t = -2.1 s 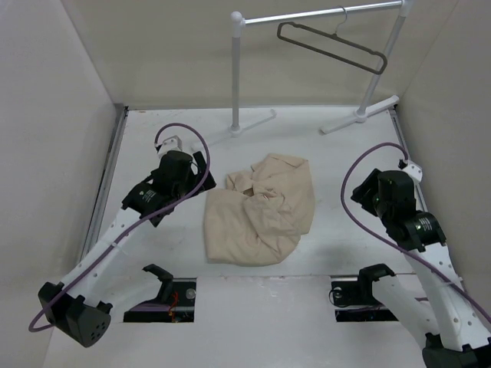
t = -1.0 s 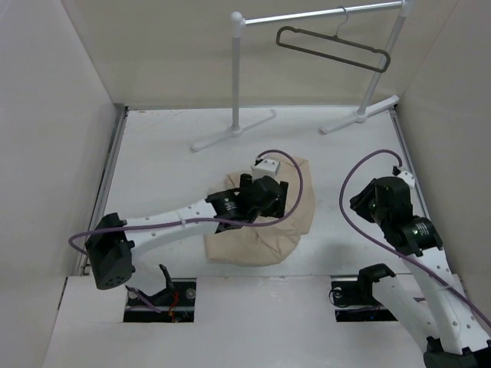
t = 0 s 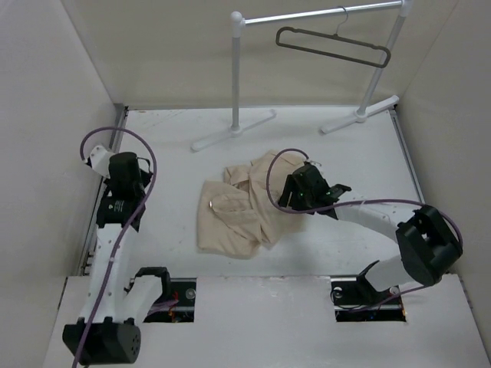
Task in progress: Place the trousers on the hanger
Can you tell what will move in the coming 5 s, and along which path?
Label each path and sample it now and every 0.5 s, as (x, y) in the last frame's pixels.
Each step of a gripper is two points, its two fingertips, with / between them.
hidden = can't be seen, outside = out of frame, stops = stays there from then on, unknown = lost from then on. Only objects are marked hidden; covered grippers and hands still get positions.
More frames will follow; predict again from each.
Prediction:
beige trousers: (252, 205) (252, 205) (250, 198) (245, 188) (231, 180) (210, 189) (210, 189) (212, 187) (217, 182) stops
robot's left gripper: (140, 173)/(142, 170) (204, 219)/(224, 210) (223, 204)/(225, 203) (185, 162)/(186, 161) (110, 149)/(115, 137) (175, 192)/(190, 182) (223, 206)/(244, 204) (240, 193)/(243, 193) (210, 167)/(212, 166) (206, 158)/(223, 154) (183, 201)/(202, 195)
robot's right gripper: (279, 202)/(295, 207) (274, 189)/(286, 191) (272, 196)/(272, 196) (329, 169)/(329, 169) (341, 121)/(341, 121) (215, 134)/(232, 134) (286, 204)/(301, 207) (272, 219)/(285, 223) (310, 190)/(310, 190) (328, 173)/(340, 181) (273, 217)/(290, 222)

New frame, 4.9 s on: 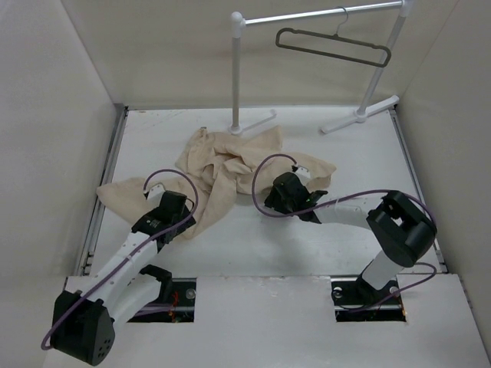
beige trousers: (215, 181) (224, 178) (256, 184) (258, 199) (258, 199) (256, 199) (254, 199) (246, 200) (241, 201) (240, 201) (229, 197)
robot's left gripper: (169, 230)/(187, 220) (170, 215)/(172, 213) (134, 178)/(135, 176) (140, 210)/(150, 199) (138, 219)/(148, 203) (170, 188)/(182, 182) (164, 182)/(166, 182) (80, 227)/(89, 208) (148, 150)/(165, 140) (189, 136)/(199, 133) (148, 123)/(150, 122)
robot's right gripper: (267, 201)/(279, 205) (291, 199)/(291, 199) (357, 209)/(357, 209) (369, 223)/(369, 223) (368, 205)/(368, 205) (352, 214)/(352, 214) (351, 213)/(351, 213) (356, 226)/(356, 226) (356, 232)/(356, 232) (357, 227)/(357, 227) (358, 228)/(358, 228)

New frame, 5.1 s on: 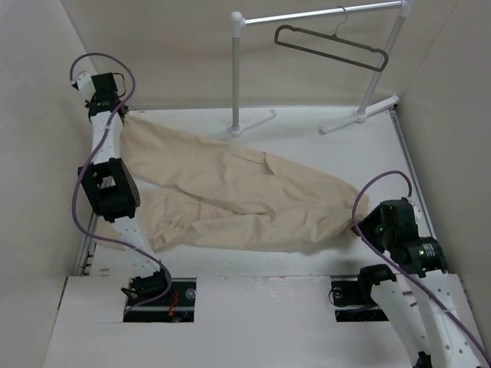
beige trousers: (224, 195) (226, 198) (226, 198) (229, 197) (239, 192) (249, 187) (249, 188) (249, 188) (248, 188) stops
robot's left gripper: (113, 116)/(115, 114) (134, 128)/(136, 126) (135, 128)/(137, 126) (141, 127)/(143, 125) (136, 126)/(138, 125) (128, 125)/(132, 121) (125, 157)/(133, 149) (129, 172)/(134, 164) (122, 179)/(123, 177) (108, 188)/(116, 171) (162, 188)/(170, 179)
robot's right gripper: (353, 228)/(363, 237) (365, 186)/(368, 189) (358, 186)/(366, 193) (360, 182)/(360, 182) (385, 137)/(385, 137) (382, 142)/(382, 142) (365, 144)/(365, 144) (336, 168)/(341, 173) (348, 176)/(356, 184) (358, 175)/(366, 187) (386, 192)/(391, 203)

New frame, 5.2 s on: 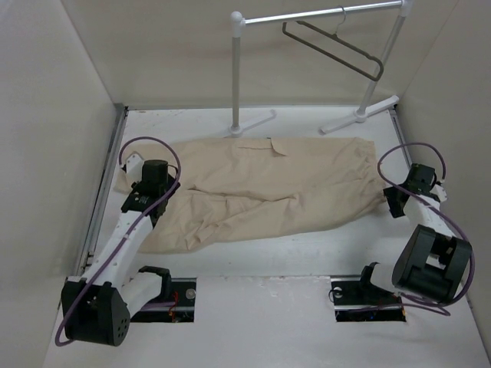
beige trousers: (244, 190) (244, 190) (245, 191) (244, 192) (243, 192) (244, 190) (245, 193) (244, 180) (247, 172) stops
robot's left gripper: (162, 190)/(171, 182) (168, 199)/(177, 191) (147, 224)/(155, 211) (124, 245)/(129, 232) (134, 248)/(135, 243) (118, 215)/(118, 213) (94, 197)/(95, 196) (95, 154)/(96, 152) (114, 131)/(115, 130) (115, 128)/(126, 118) (138, 159)/(146, 151)
robot's right gripper: (387, 196)/(391, 208) (378, 193)/(383, 205) (384, 193)/(384, 193) (365, 190)/(365, 190) (363, 193)/(363, 193) (370, 207)/(370, 207) (383, 217)/(383, 217) (388, 208)/(388, 208) (384, 180)/(384, 180) (378, 162)/(387, 177) (367, 170)/(369, 173)

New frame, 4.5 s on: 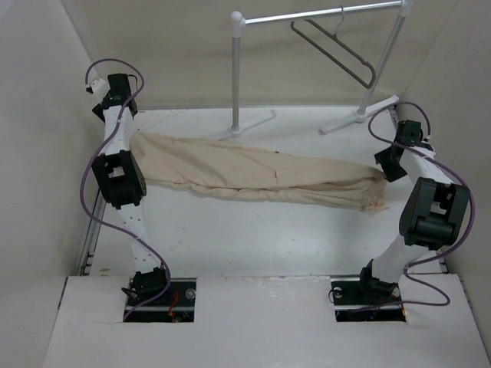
robot's left gripper: (115, 128)/(125, 119) (136, 158)/(144, 150) (146, 170)/(149, 165) (137, 164)/(138, 162) (126, 166)/(127, 165) (146, 146)/(150, 141) (150, 158)/(155, 151) (138, 160)/(144, 152) (127, 176)/(131, 169) (121, 178)/(128, 164) (150, 152)/(158, 142)
robot's right gripper: (379, 165)/(387, 177) (369, 168)/(371, 170) (345, 170)/(348, 173) (355, 163)/(355, 163) (341, 213)/(346, 217) (364, 183)/(376, 198) (380, 193)/(387, 205) (384, 191)/(384, 191) (389, 177)/(389, 177) (378, 192)/(384, 207) (375, 192)/(375, 192)

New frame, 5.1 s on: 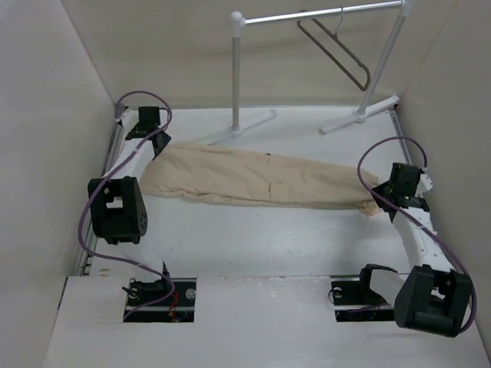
beige trousers: (245, 177) (241, 177) (240, 175) (252, 178) (299, 186) (266, 186) (228, 188) (221, 188) stops
robot's left gripper: (155, 151)/(163, 143) (190, 168)/(198, 161) (189, 169)/(197, 162) (184, 167)/(192, 160) (177, 148)/(187, 138) (140, 154)/(148, 142) (123, 165)/(130, 152) (172, 179)/(181, 175) (185, 207)/(199, 199) (190, 198)/(194, 196) (166, 155)/(168, 153)
robot's right gripper: (375, 192)/(376, 194) (368, 191)/(377, 209) (368, 190)/(369, 193) (395, 180)/(396, 182) (403, 141)/(404, 143) (280, 135)/(282, 136) (177, 181)/(200, 178) (285, 164)/(288, 165) (287, 191)/(303, 195) (278, 198)/(294, 203) (275, 207)/(289, 214)

